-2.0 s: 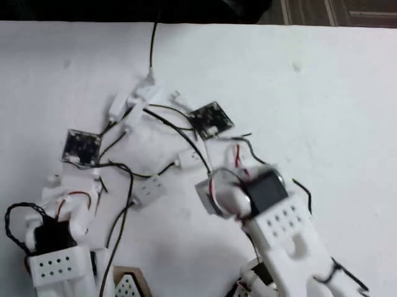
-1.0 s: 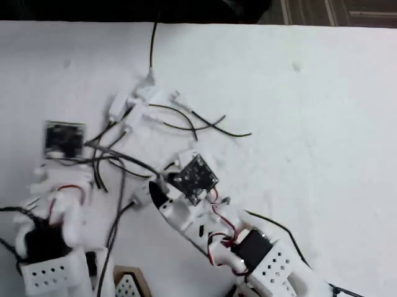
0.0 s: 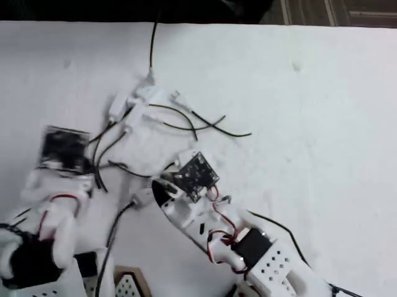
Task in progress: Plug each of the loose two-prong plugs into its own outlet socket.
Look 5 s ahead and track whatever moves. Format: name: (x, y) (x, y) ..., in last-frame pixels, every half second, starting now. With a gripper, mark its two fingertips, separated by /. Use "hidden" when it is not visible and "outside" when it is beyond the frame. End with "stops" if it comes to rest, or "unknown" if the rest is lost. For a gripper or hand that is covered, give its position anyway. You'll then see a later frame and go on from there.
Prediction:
white two-prong plug with black cord: (167, 185) (164, 181) (162, 177) (161, 174) (164, 178) (165, 183) (165, 186) (165, 189) (169, 193) (162, 186) (148, 150)
white outlet socket with black cord: (148, 191) (148, 191) (148, 191) (148, 191) (150, 193) (153, 197) (155, 201) (157, 202) (158, 202) (145, 188) (136, 159)
left gripper: (84, 166)/(67, 162) (69, 173)/(55, 172) (55, 180)/(42, 182) (43, 186)/(32, 189) stops
right gripper: (154, 181)/(170, 173) (151, 180)/(166, 171) (148, 178)/(161, 170) (146, 178)/(158, 169) (149, 182)/(161, 172) (151, 187)/(163, 178) (155, 193)/(166, 183) (159, 196)/(169, 186) (162, 199)/(172, 189) (152, 188)/(163, 178) (140, 156)/(151, 147)

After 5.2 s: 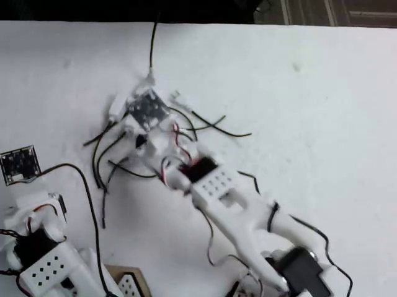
white two-prong plug with black cord: (144, 130) (145, 125) (146, 120) (146, 116) stops
white outlet socket with black cord: (136, 145) (141, 141) (146, 138) (151, 134) stops
white two-prong plug with black cord: (182, 102) (182, 101) (183, 100) (184, 100) (249, 107) hidden (267, 170) (267, 170) (267, 170) (260, 178) (256, 179)
right gripper: (136, 140)/(148, 131) (164, 139)/(175, 131) (192, 139)/(202, 131) (220, 139)/(230, 132) (270, 139)/(280, 135) (258, 182)/(270, 176) (216, 198)/(226, 188) (250, 199)/(255, 184) (255, 196)/(259, 179) (252, 189)/(257, 174) (249, 183)/(255, 171)

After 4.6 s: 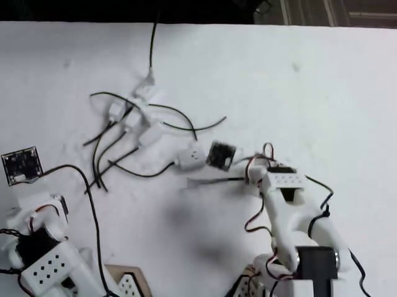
white two-prong plug with black cord: (259, 181) (255, 178) (251, 175) (249, 175) (249, 178) (246, 176) (244, 175) (243, 174) (241, 173) (230, 175) (220, 178)
right gripper: (251, 187)/(256, 173) (248, 183)/(255, 170) (245, 178)/(254, 168) (242, 177)/(253, 167) (241, 179)/(252, 170) (238, 178)/(250, 169) (237, 178)/(249, 168) (236, 177)/(248, 168) (234, 177)/(246, 167) (224, 179)/(236, 170) (213, 182)/(225, 173)

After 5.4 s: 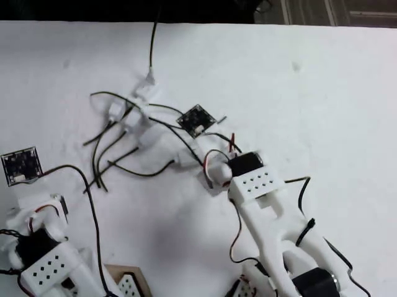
white two-prong plug with black cord: (211, 179) (207, 177) (202, 174) (215, 169) (241, 161) (267, 153) (276, 150) (278, 150) (279, 151) (281, 152) (282, 152)
left gripper: (43, 186)/(32, 189) (43, 186)/(32, 189) (43, 186)/(32, 189) (65, 184)/(54, 184) (100, 179)/(90, 176) (136, 174)/(127, 167) (179, 161)/(167, 148) (190, 162)/(175, 146) (188, 163)/(177, 150) (191, 181)/(182, 167) (193, 194)/(184, 178)
right gripper: (205, 184)/(217, 175) (201, 182)/(213, 173) (196, 179)/(208, 170) (209, 172)/(222, 166) (234, 164)/(248, 162) (260, 155)/(274, 158) (268, 154)/(282, 158) (269, 154)/(283, 158) (270, 154)/(284, 158) (271, 155)/(286, 159) (272, 156)/(287, 160)

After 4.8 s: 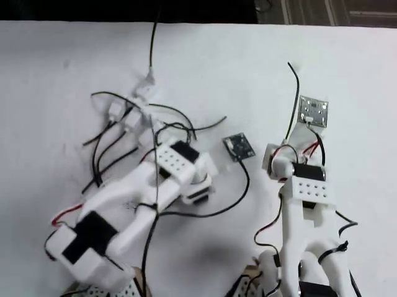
white outlet socket with black cord: hidden hidden hidden (169, 173) (169, 173) (171, 173) (174, 168) (172, 163) hidden hidden hidden
left gripper: (193, 192)/(185, 178) (189, 191)/(178, 174) (171, 176)/(146, 158) (155, 168)/(118, 148) (164, 180)/(134, 156) (175, 187)/(151, 161) (185, 179)/(161, 155) (184, 173)/(162, 151) (175, 167)/(162, 155) (177, 179)/(164, 165) (173, 183)/(157, 166)

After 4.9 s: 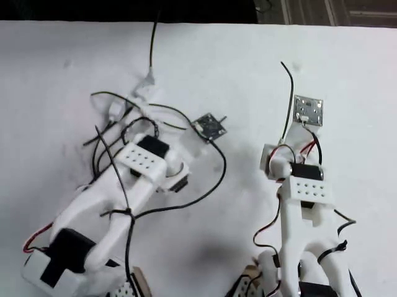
white two-prong plug with black cord: (279, 152) (277, 153) (275, 154) (274, 155) stops
white outlet socket with black cord: hidden hidden hidden (169, 156) hidden hidden hidden (171, 164) stops
left gripper: (174, 184)/(158, 168) (171, 180)/(153, 161) (167, 175)/(148, 155) (164, 170)/(143, 148) (167, 182)/(150, 163) (170, 191)/(156, 173) (174, 185)/(155, 163) (161, 173)/(138, 150) (149, 188)/(129, 164) (144, 198)/(125, 172) (146, 204)/(132, 180)
right gripper: (270, 156)/(285, 159) (269, 157)/(283, 160) (267, 158)/(281, 161) (265, 159)/(280, 161) stops

